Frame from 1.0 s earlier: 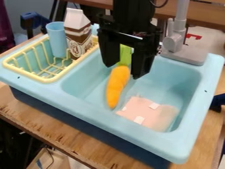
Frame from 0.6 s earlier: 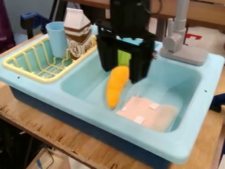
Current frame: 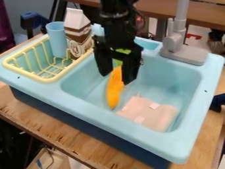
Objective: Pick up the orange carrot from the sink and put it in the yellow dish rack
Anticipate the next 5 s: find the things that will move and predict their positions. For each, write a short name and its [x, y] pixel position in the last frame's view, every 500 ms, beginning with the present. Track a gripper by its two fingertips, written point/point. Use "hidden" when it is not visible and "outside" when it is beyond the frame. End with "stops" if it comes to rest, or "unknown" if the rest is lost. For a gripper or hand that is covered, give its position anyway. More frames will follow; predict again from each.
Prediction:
orange plush carrot: [119, 78] [118, 78] [116, 77] [114, 75] [98, 55] [67, 43] [45, 39] [36, 43] [38, 48] [40, 52] [43, 56]
black robot gripper: [105, 75]/[127, 84] [107, 80]/[128, 89] [105, 80]/[122, 88] [102, 79]/[116, 87] [83, 58]/[99, 64] [50, 46]/[69, 49] [32, 44]/[50, 44] [27, 47]/[44, 45] [27, 51]/[46, 47] [24, 56]/[49, 50] [21, 60]/[51, 52]

